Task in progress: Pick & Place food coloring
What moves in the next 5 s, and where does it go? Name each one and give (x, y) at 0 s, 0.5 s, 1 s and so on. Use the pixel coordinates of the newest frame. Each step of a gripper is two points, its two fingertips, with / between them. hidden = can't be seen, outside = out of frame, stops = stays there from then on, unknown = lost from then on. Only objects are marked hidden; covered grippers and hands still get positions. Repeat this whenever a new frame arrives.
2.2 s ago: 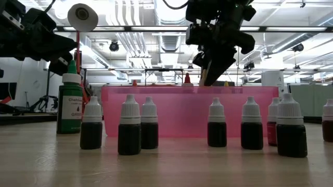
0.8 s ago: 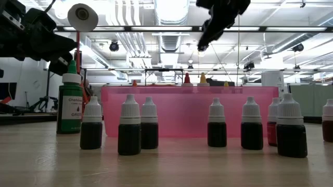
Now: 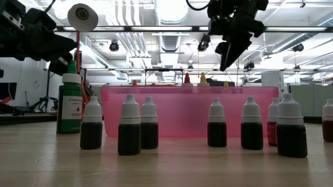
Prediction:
yellow-capped food coloring bottle: (226, 104) (226, 104) hidden hidden hidden (225, 104) (222, 94) (217, 77) (223, 64) (227, 74) (227, 85)
robot's right gripper: (226, 67)/(222, 70) (225, 78)/(219, 80) (225, 84)/(218, 86) (227, 90)/(220, 92) (227, 92)/(222, 94) (227, 94)/(224, 95) (224, 91)/(222, 91) (219, 65)/(217, 66) (227, 43)/(223, 47) (232, 64)/(227, 66) (228, 74)/(224, 76)

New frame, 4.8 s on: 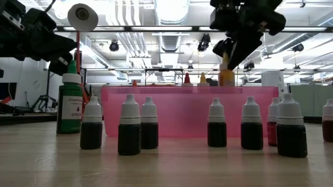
yellow-capped food coloring bottle: (227, 83) (227, 89) (226, 95) (225, 98) (224, 102) stops
robot's right gripper: (228, 69)/(224, 72) (228, 80)/(224, 82) (228, 84)/(223, 85) (227, 90)/(223, 90) (228, 90)/(221, 91) (227, 75)/(218, 78) (206, 46)/(199, 51) (190, 41)/(185, 46) (205, 33)/(198, 40) (244, 21)/(229, 34) (318, 37)/(284, 49)

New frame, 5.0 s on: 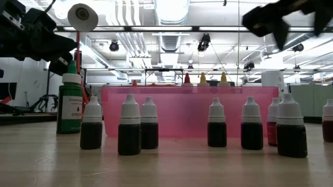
small red-orange bottle with white cap: (329, 121) (329, 121) (329, 121) (329, 121) (329, 121) (329, 121) (329, 121) (328, 121) (326, 93) (282, 38) (221, 59)
robot's right gripper: (318, 37)/(284, 49) outside/(318, 74) outside/(312, 88) outside/(308, 100) outside/(310, 112) outside/(309, 121) outside/(314, 121) outside/(323, 120) outside/(323, 90) (286, 34)/(278, 37) (220, 55)/(216, 57)

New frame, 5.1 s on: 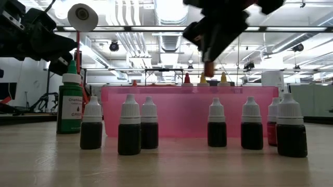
small red-orange bottle with white cap: (209, 63) (188, 76) hidden hidden hidden hidden hidden (190, 89) (188, 73) (190, 74) hidden
robot's right gripper: (210, 60)/(206, 62) (189, 77)/(186, 78) (189, 92)/(186, 93) (189, 98)/(186, 99) (191, 101)/(187, 101) (196, 105)/(191, 105) (195, 112)/(191, 111) (195, 100)/(191, 99) (191, 67)/(186, 66) (195, 70)/(190, 69) (197, 92)/(191, 91)

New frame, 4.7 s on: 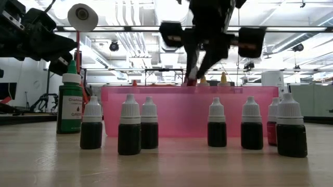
robot's right gripper: (196, 78)/(191, 77) (199, 102)/(193, 101) (200, 114)/(194, 113) (188, 109)/(183, 107) (184, 111)/(179, 109) (191, 112)/(186, 112) (195, 114)/(189, 113) (191, 113)/(181, 111) (193, 113)/(180, 111) (194, 110)/(180, 108) (199, 80)/(186, 80)

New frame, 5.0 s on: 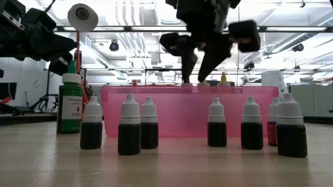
robot's right gripper: (199, 80)/(186, 80) (222, 36)/(206, 38) (298, 6)/(268, 15) outside outside outside outside outside/(323, 54) outside outside outside

